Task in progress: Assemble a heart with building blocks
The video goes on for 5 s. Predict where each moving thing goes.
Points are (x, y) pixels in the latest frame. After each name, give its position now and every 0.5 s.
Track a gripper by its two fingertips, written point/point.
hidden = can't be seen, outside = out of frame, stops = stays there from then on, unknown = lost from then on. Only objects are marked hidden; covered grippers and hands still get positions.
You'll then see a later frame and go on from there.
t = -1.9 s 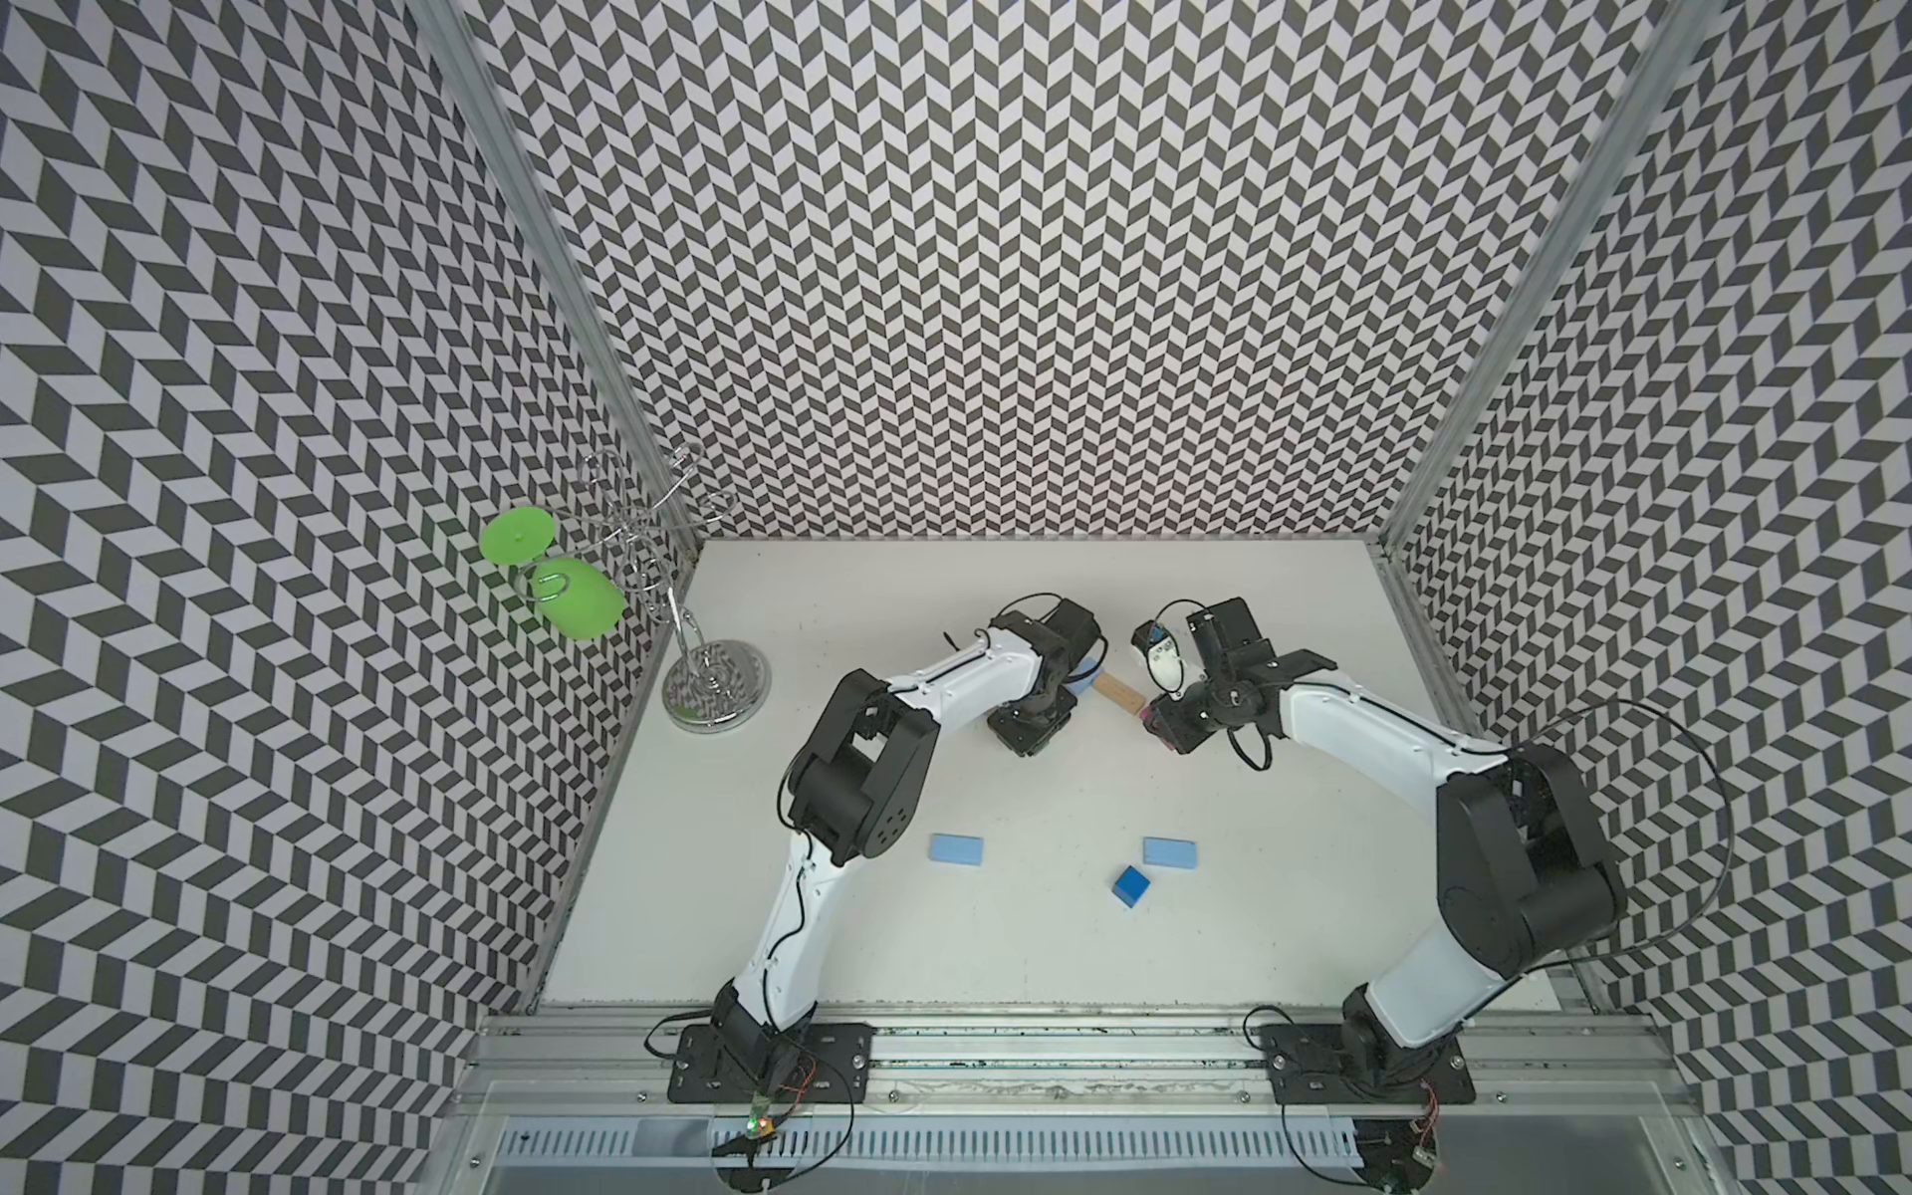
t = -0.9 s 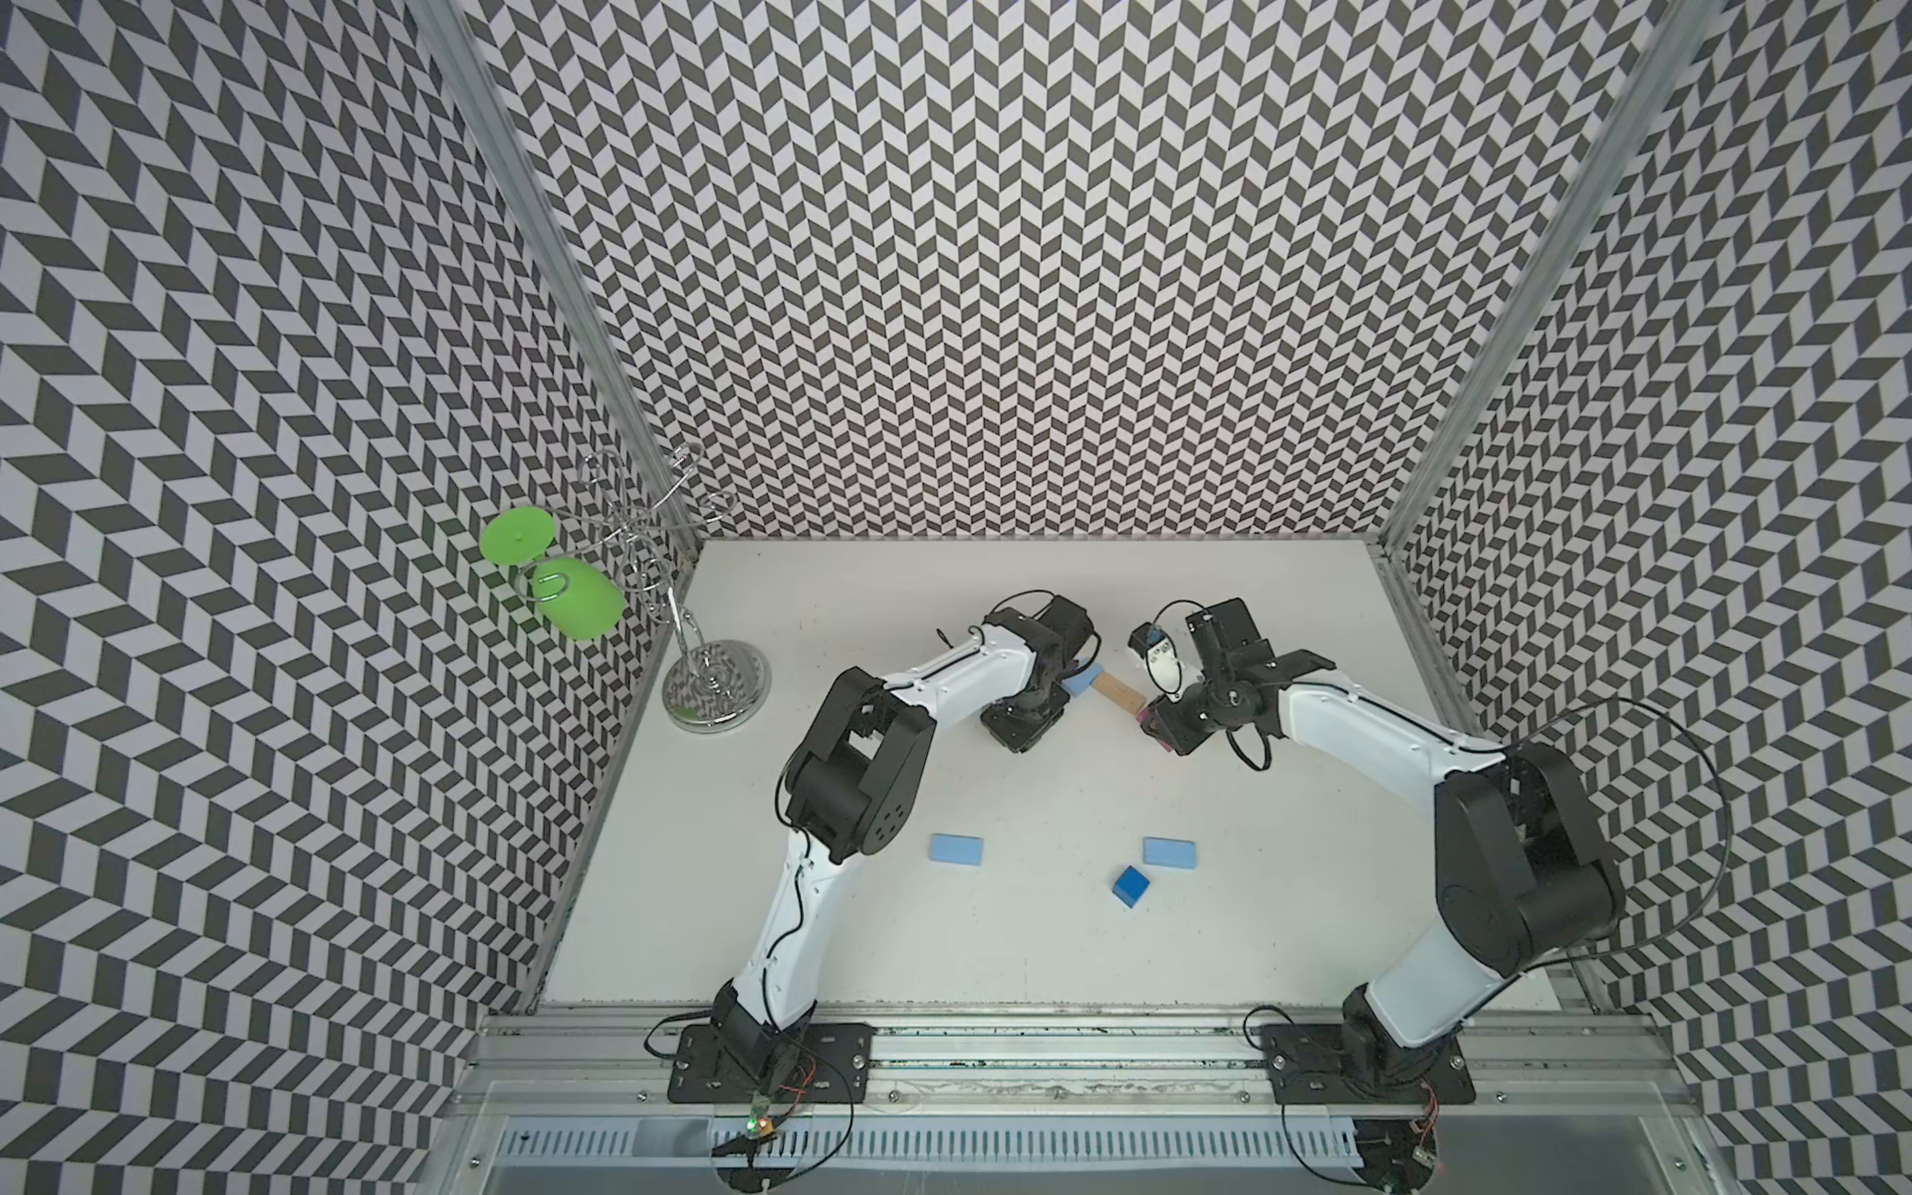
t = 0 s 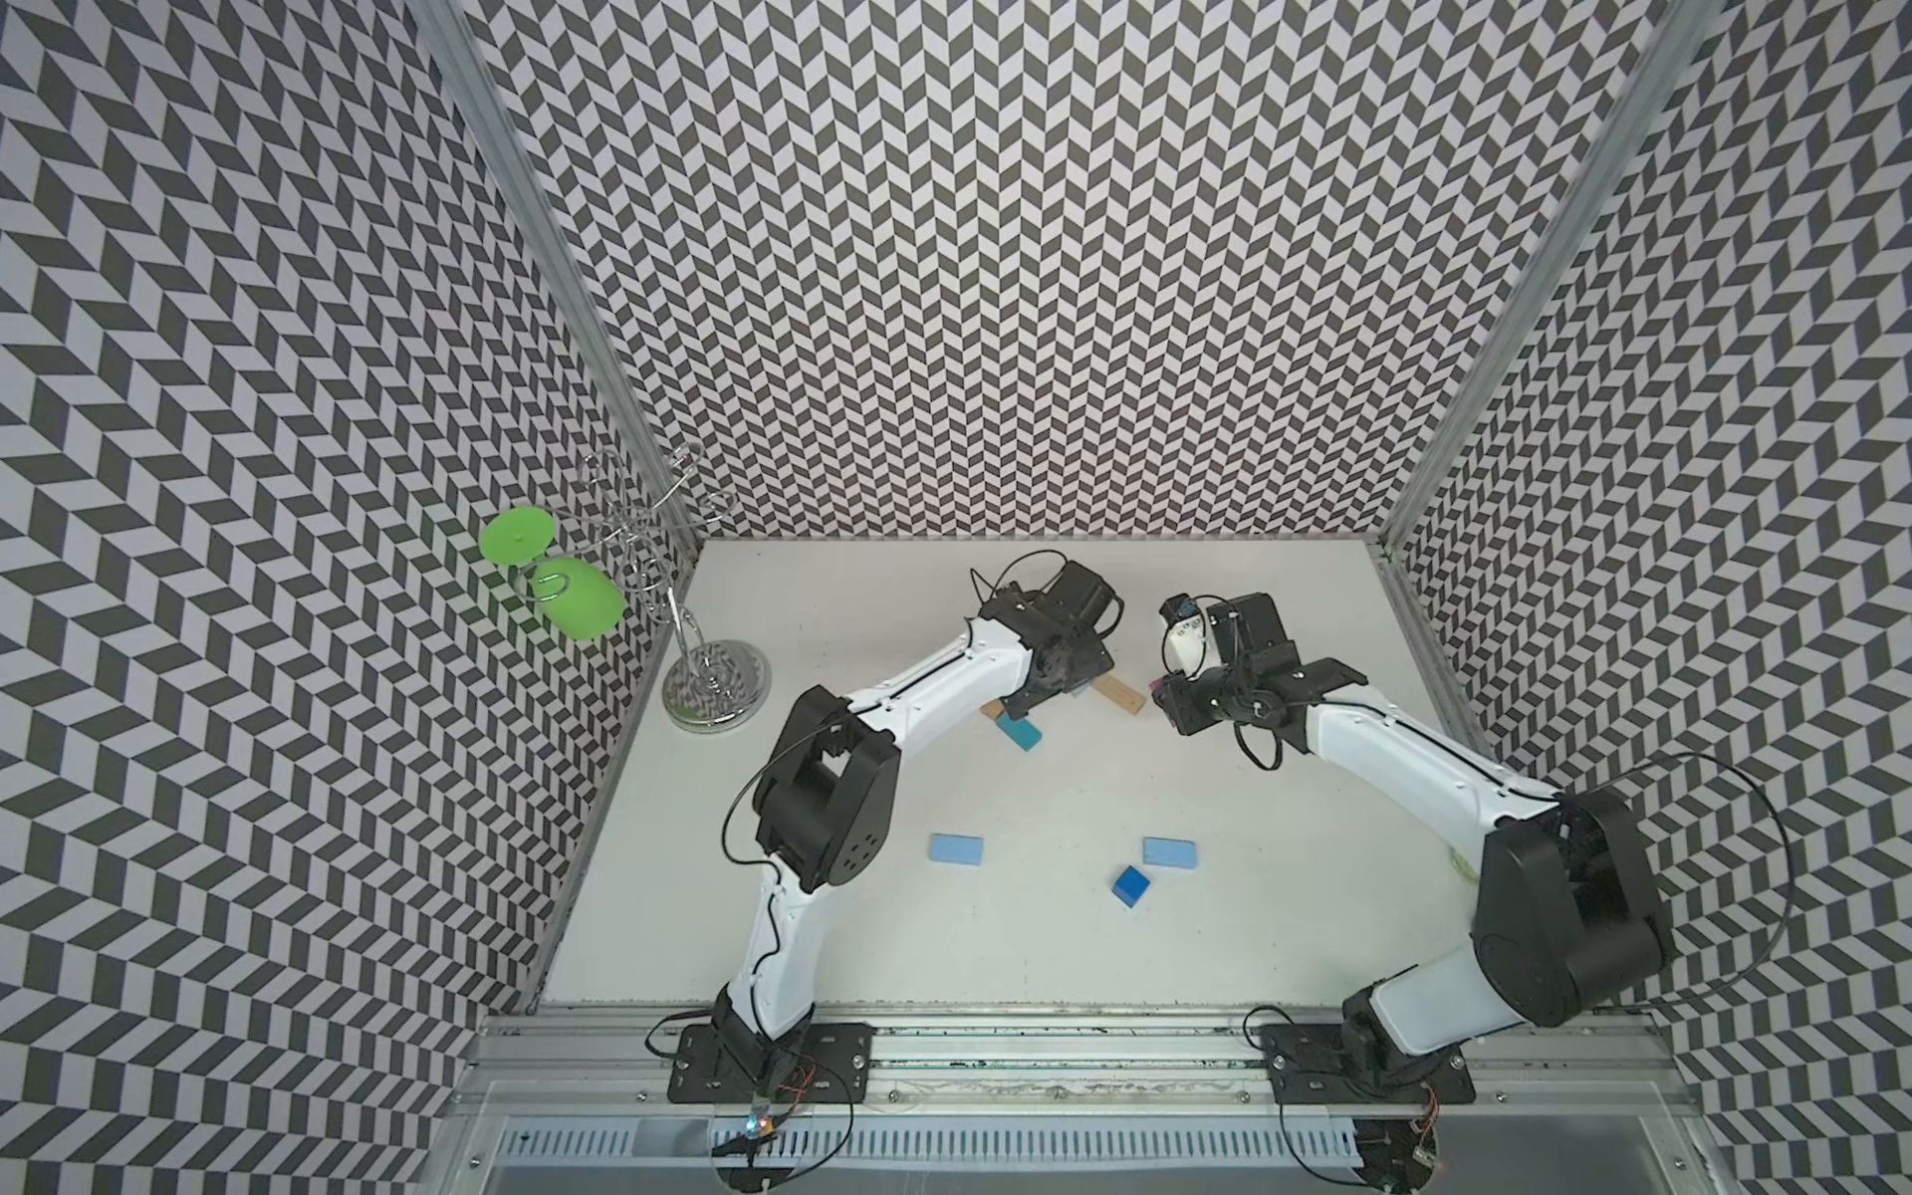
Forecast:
magenta rectangular block: (1165, 699) (1144, 748) (1126, 760) (1114, 749) (1114, 744) (1115, 740) stops
robot's left gripper: (1025, 694)/(1087, 660) (951, 681)/(1021, 658) (922, 690)/(991, 669) (916, 687)/(985, 666) (913, 686)/(981, 665) (913, 684)/(981, 664) (912, 683)/(980, 662) (911, 682)/(979, 661) (911, 682)/(979, 661) (911, 689)/(979, 668) (906, 679)/(973, 654)
robot's right gripper: (1156, 697)/(1172, 690) (1147, 736)/(1165, 741) (1115, 743)/(1133, 752) (1111, 733)/(1128, 742) (1112, 728)/(1128, 738) (1117, 722)/(1133, 731) (1117, 720)/(1133, 729) (1115, 719)/(1131, 728) (1107, 712)/(1133, 728) (1095, 706)/(1134, 729) (1101, 698)/(1154, 727)

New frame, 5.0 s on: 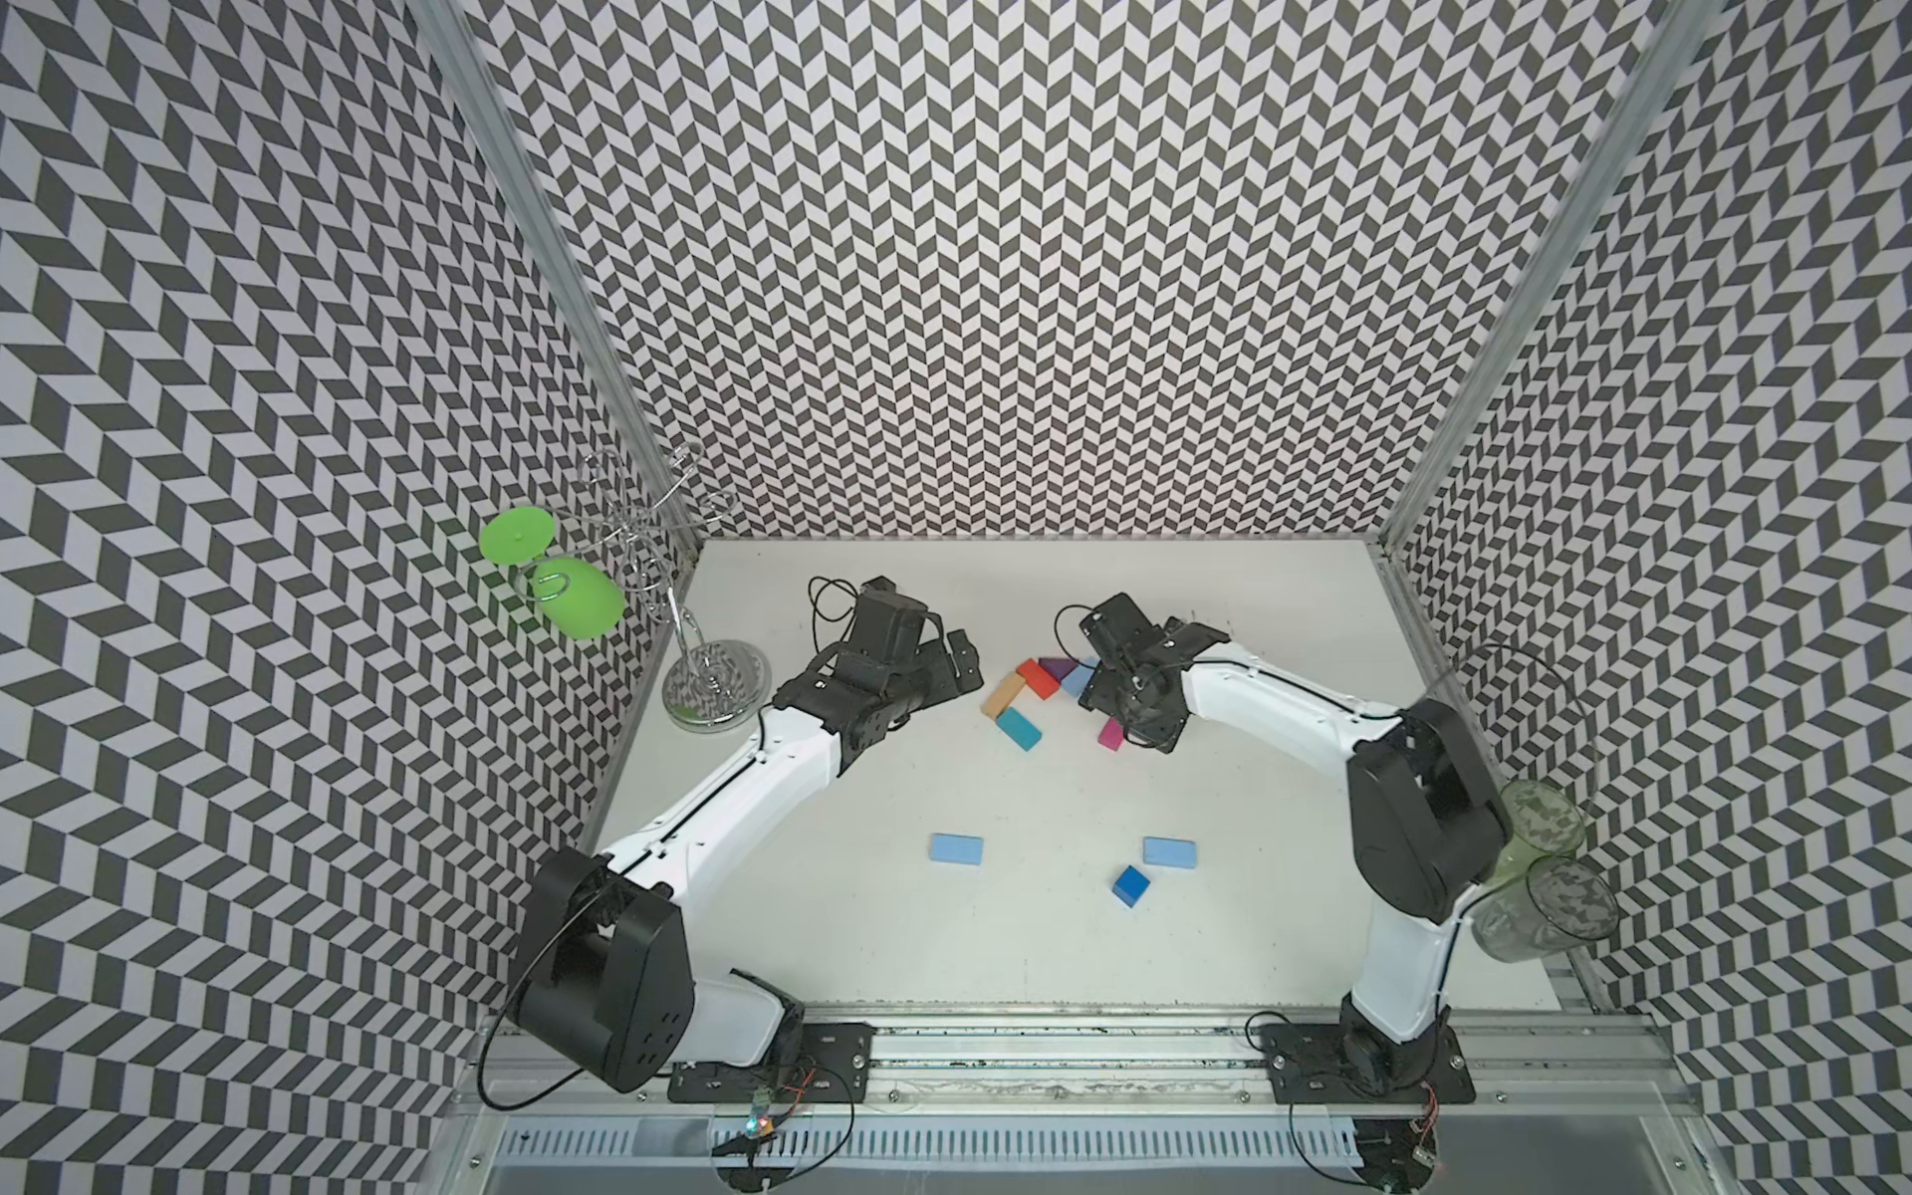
light blue rectangular block: (956, 848) (956, 848) (956, 848) hidden (959, 848) (963, 848) (969, 844) (983, 840) (1005, 835) (1036, 815) (1056, 792)
light blue rectangular block: (1171, 851) (1171, 851) (1171, 851) (1171, 851) (1169, 851) (1166, 850) (1163, 835) (1169, 833) (1161, 817) (1159, 772) (1165, 752)
robot's left gripper: (906, 679)/(973, 654) (909, 793)/(966, 743) (942, 885)/(994, 823) (951, 886)/(995, 829) (949, 875)/(981, 830) (959, 861)/(975, 842) (964, 854)/(982, 837) (977, 851)/(996, 836) (995, 848)/(1014, 835) (1038, 821)/(1057, 808) (1061, 795)/(1079, 782)
robot's right gripper: (1101, 698)/(1154, 727) (1118, 705)/(1180, 692) (1160, 829)/(1187, 753) (1172, 867)/(1183, 793) (1164, 867)/(1171, 803) (1150, 855)/(1153, 836) (1142, 838)/(1147, 819) (1160, 841)/(1175, 807) (1154, 828)/(1162, 811) (1157, 754)/(1169, 740) (1162, 743)/(1176, 730)

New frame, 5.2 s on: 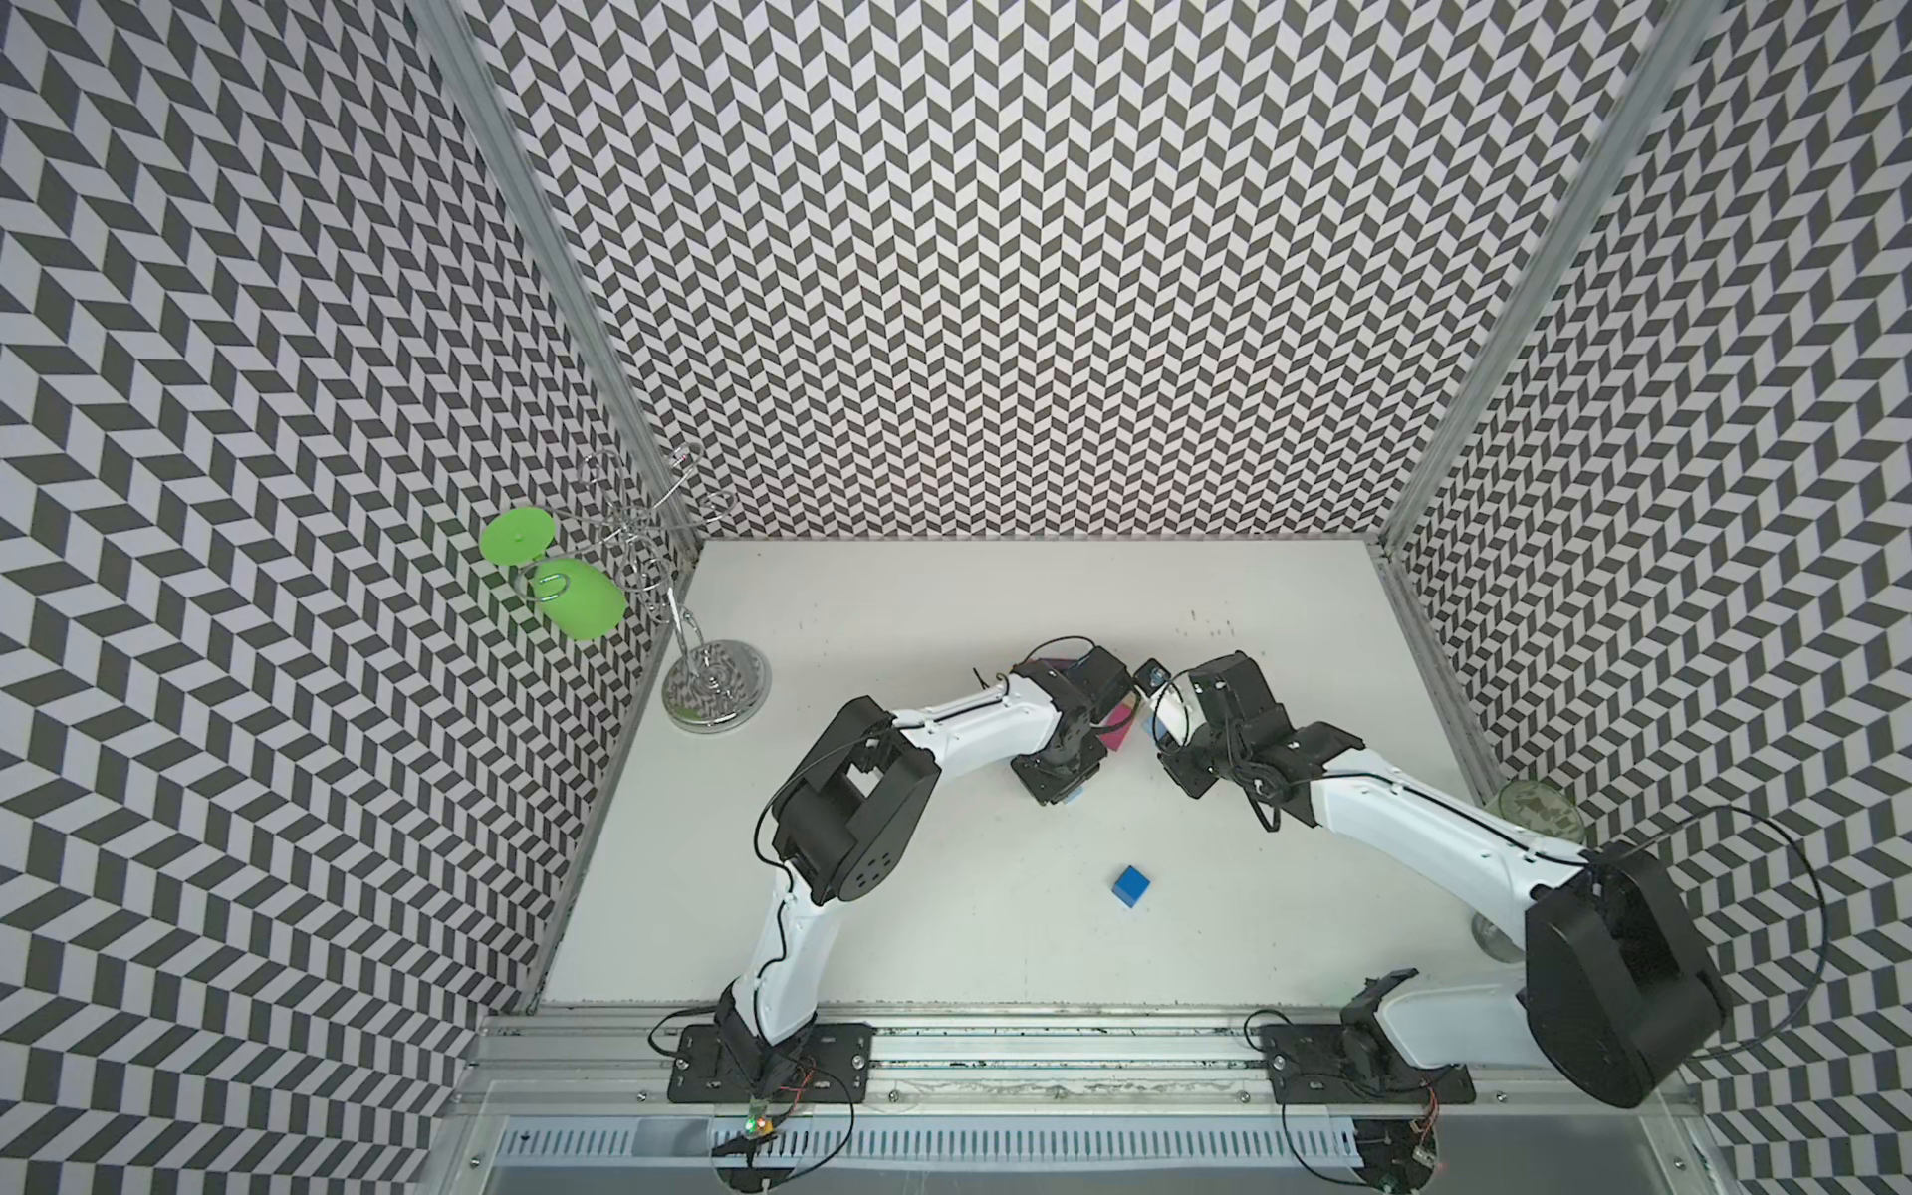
light blue rectangular block: (1168, 744) (1168, 744) (1168, 744) (1165, 743) (1165, 741) hidden hidden (1098, 787) (1093, 779) stops
robot's left gripper: (1055, 790)/(1072, 777) (1046, 779)/(1063, 765) (1045, 773)/(1062, 760) (1032, 775)/(1067, 748) (1031, 773)/(1084, 738) (1034, 691)/(1101, 658) (931, 718)/(996, 688) (911, 730)/(976, 701) stops
robot's right gripper: (1162, 743)/(1176, 730) (1160, 744)/(1173, 731) (1159, 745)/(1172, 733) (1155, 748)/(1168, 735) (1162, 739)/(1177, 729) (1152, 758)/(1171, 759) (1110, 780)/(1128, 786) (1088, 782)/(1105, 789) stops

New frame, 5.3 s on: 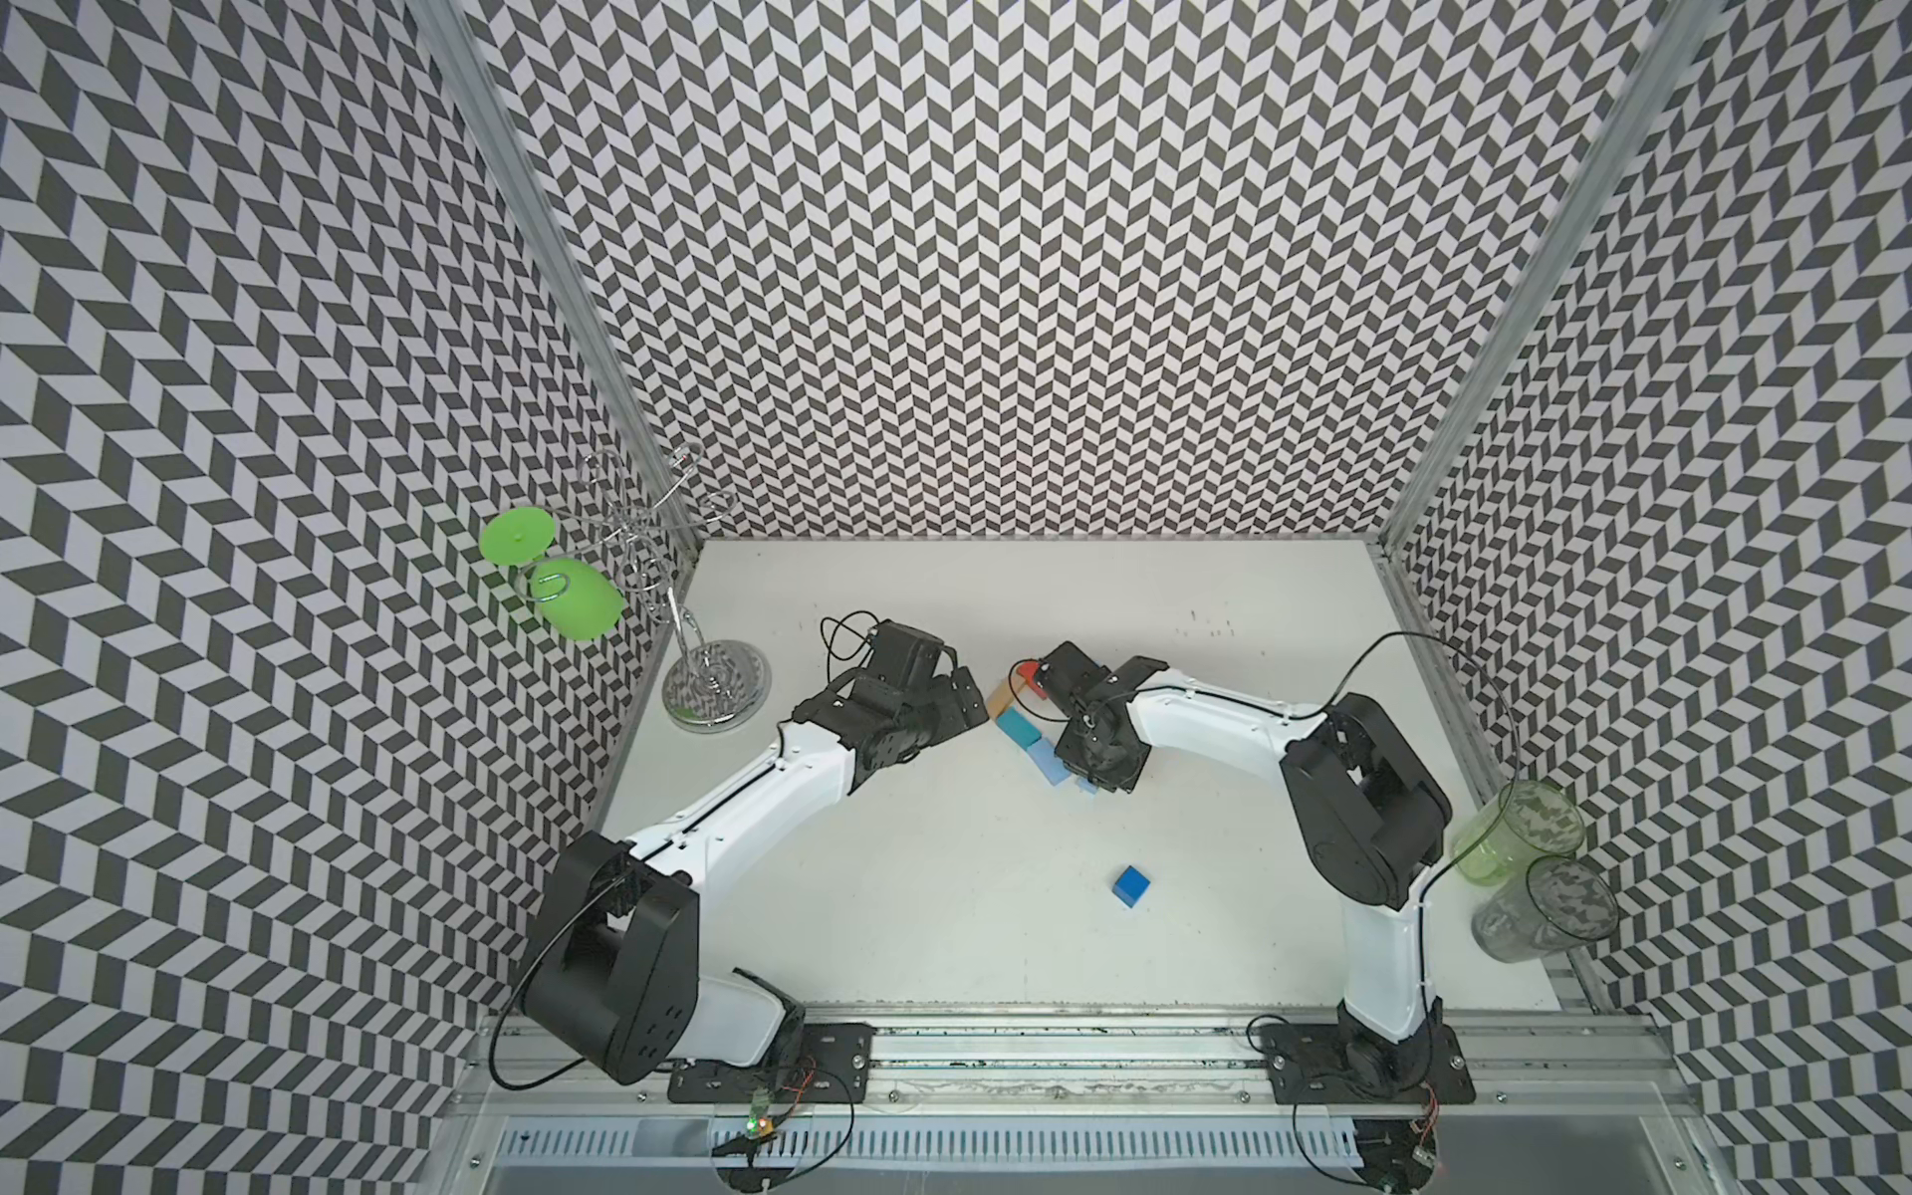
robot's right gripper: (1089, 765)/(1106, 774) (1092, 763)/(1108, 771) (1091, 759)/(1108, 767) (1077, 753)/(1110, 770) (1065, 745)/(1121, 773) (1069, 701)/(1136, 732) (1108, 767)/(1177, 774) (1111, 870)/(1157, 861) (1110, 892)/(1156, 881) (1120, 893)/(1150, 886) (1114, 878)/(1139, 871)

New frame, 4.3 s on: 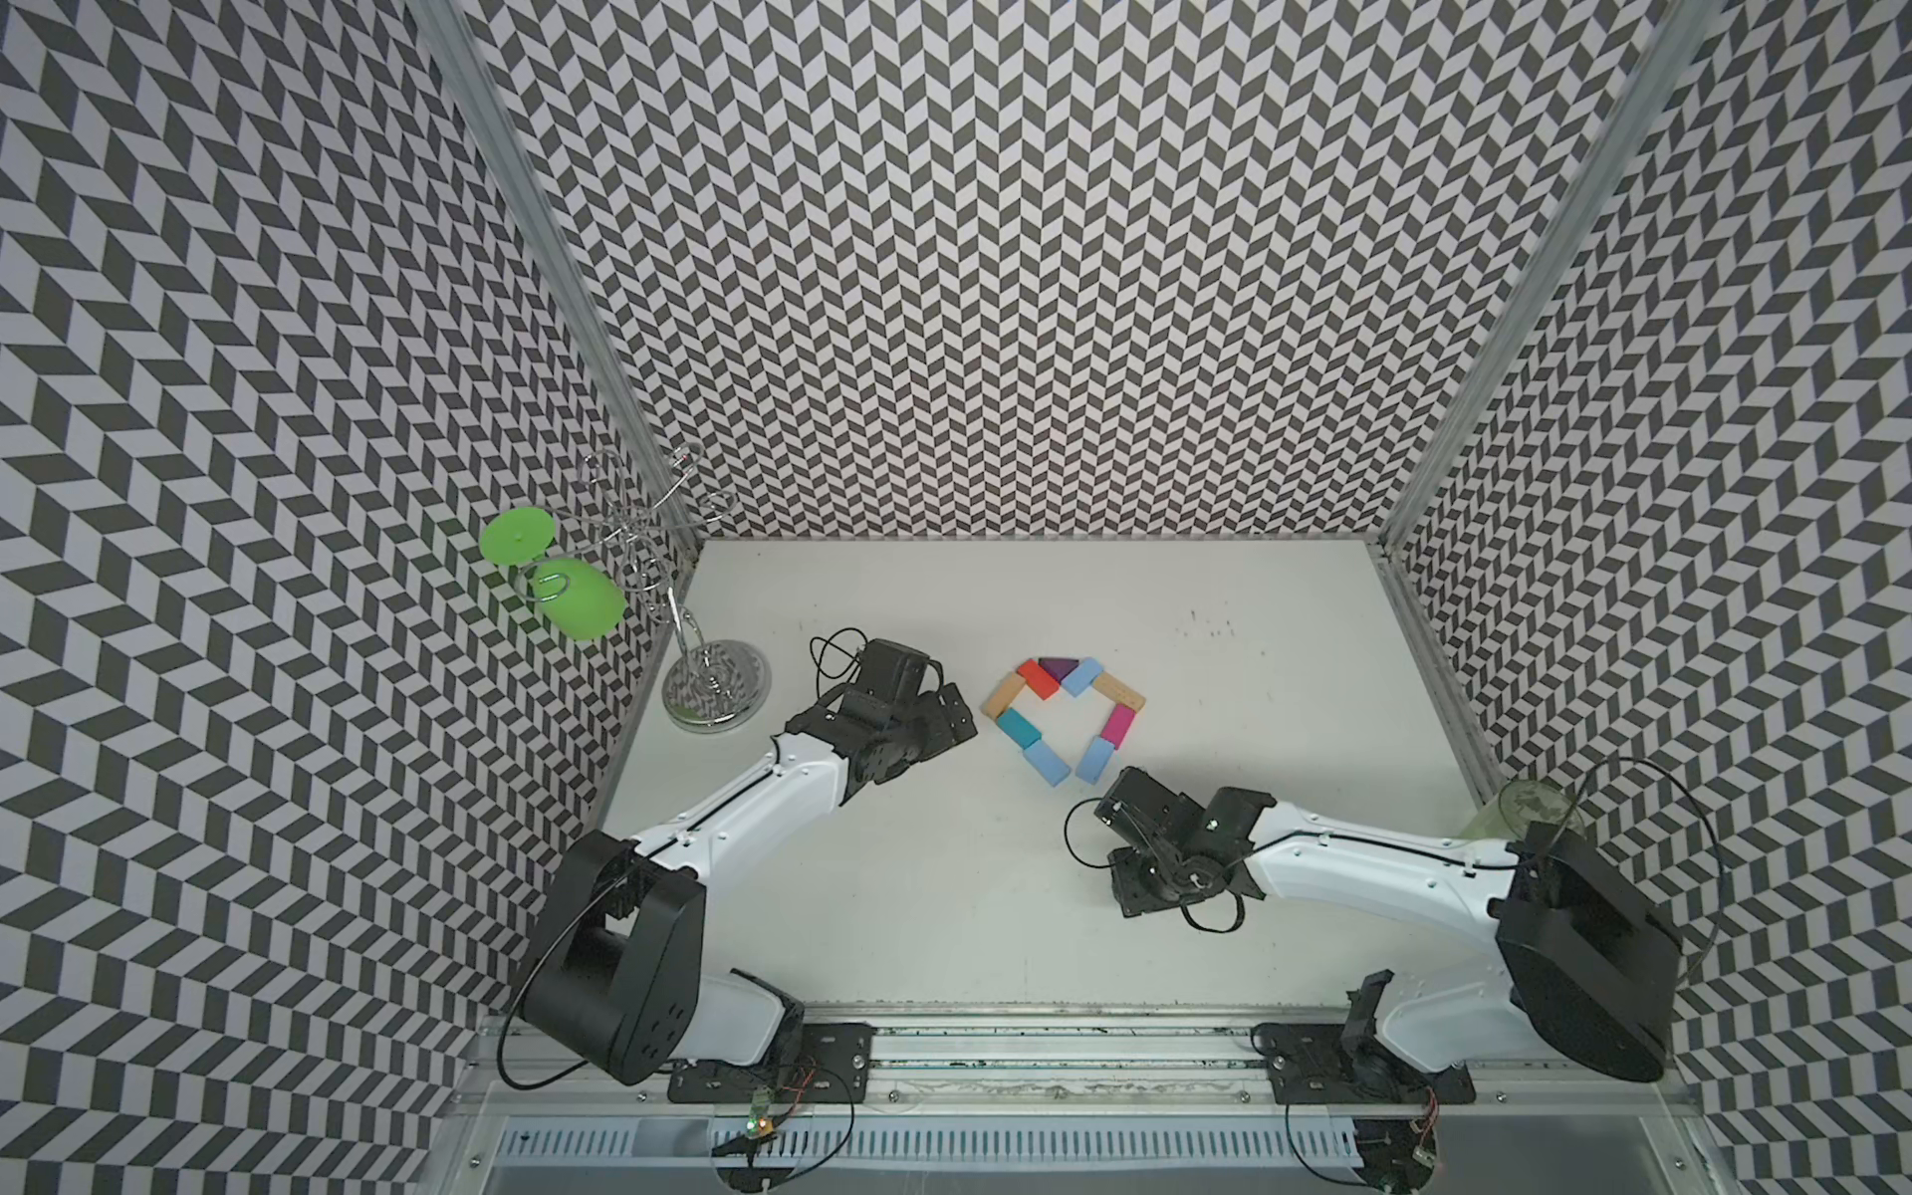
robot's right gripper: (1117, 892)/(1153, 884) (1118, 885)/(1143, 878) (1107, 869)/(1130, 860) (1100, 856)/(1124, 840) (1094, 835)/(1115, 818) (1099, 832)/(1118, 816) (1085, 811)/(1100, 795) (1072, 805)/(1085, 788) (1066, 794)/(1079, 778) stops

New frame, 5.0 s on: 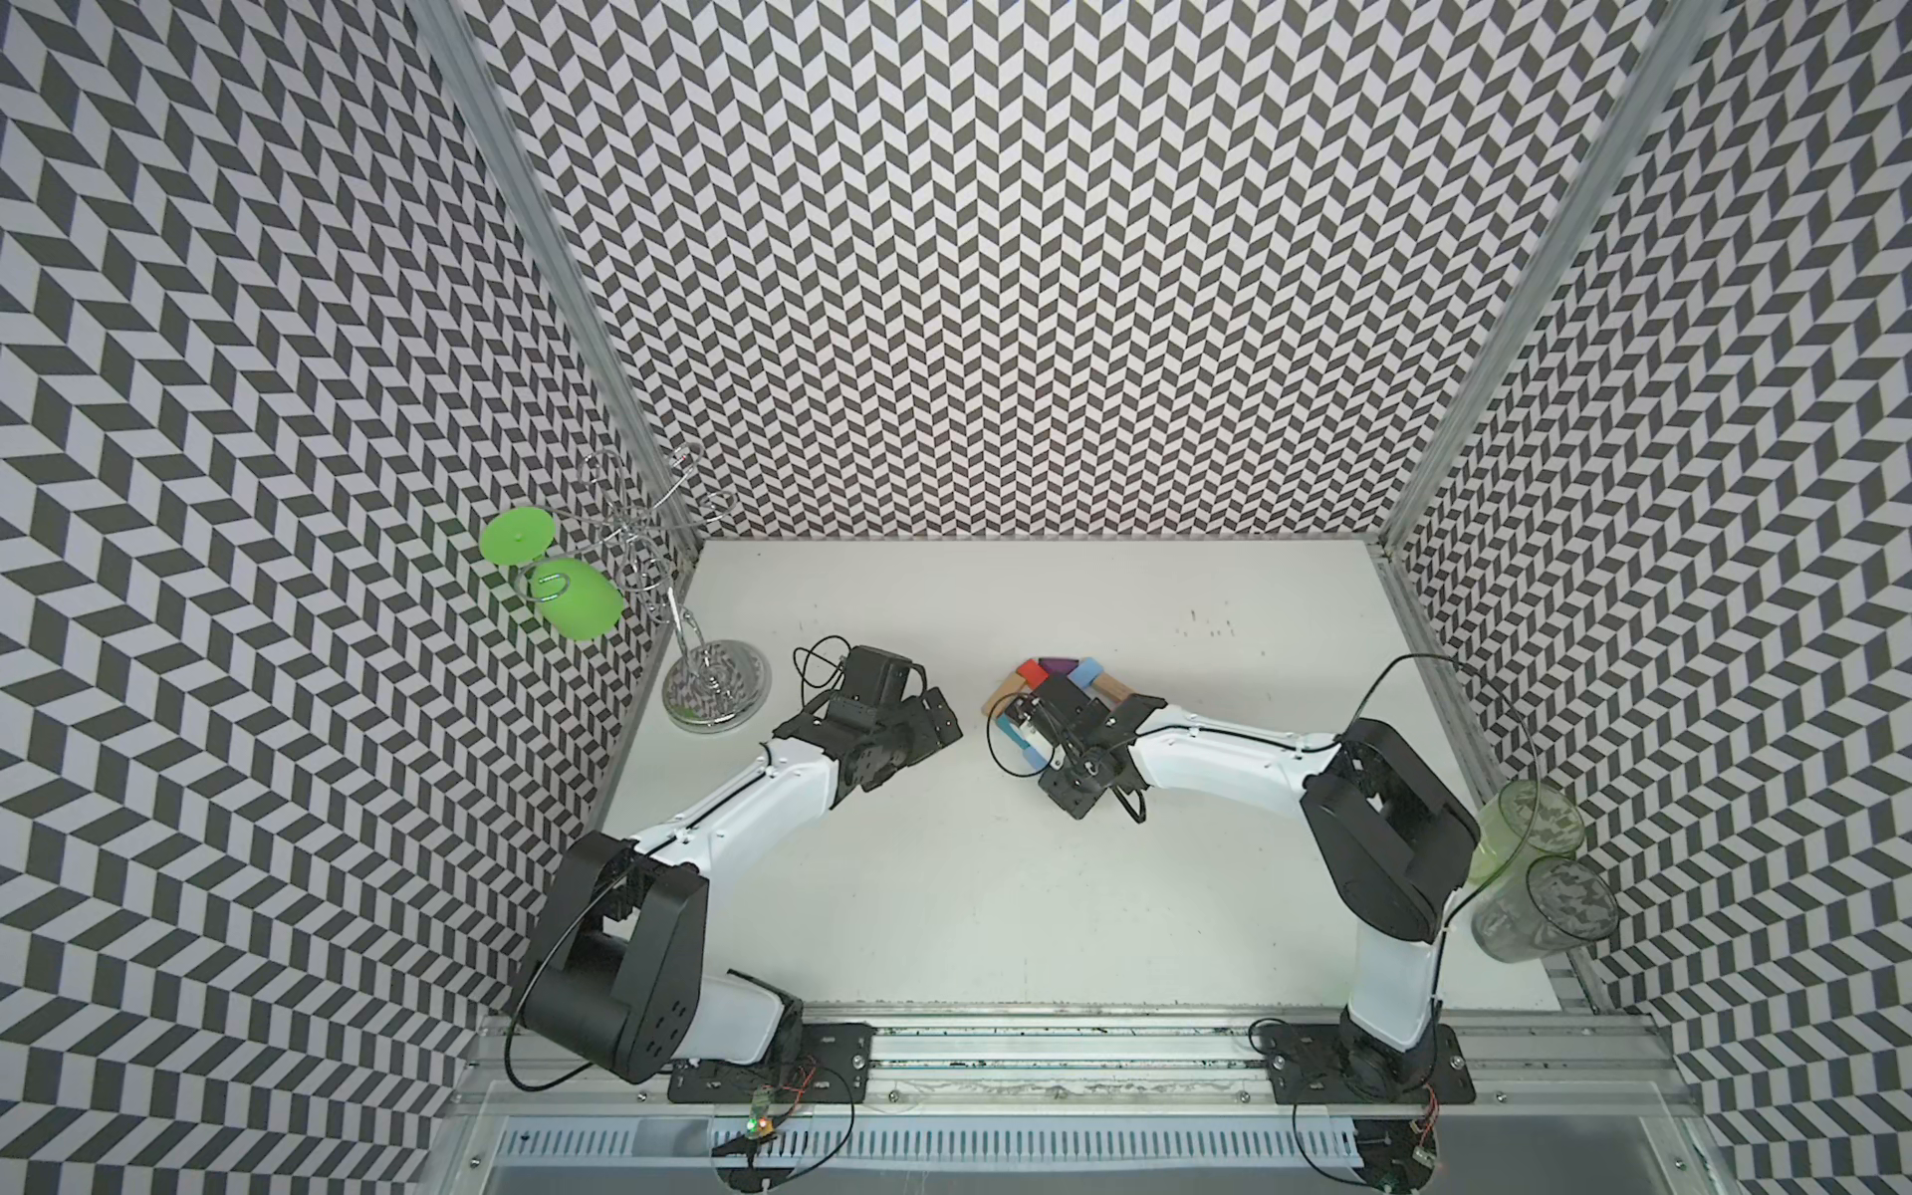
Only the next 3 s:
robot's left gripper: (893, 753)/(952, 718) (894, 754)/(953, 719) (890, 680)/(950, 647) (735, 731)/(808, 703) (747, 684)/(819, 668) stops
robot's right gripper: (1064, 786)/(1082, 765) (1057, 782)/(1084, 751) (1124, 624)/(1200, 603) (1265, 721)/(1347, 736) (1259, 669)/(1336, 677) stops

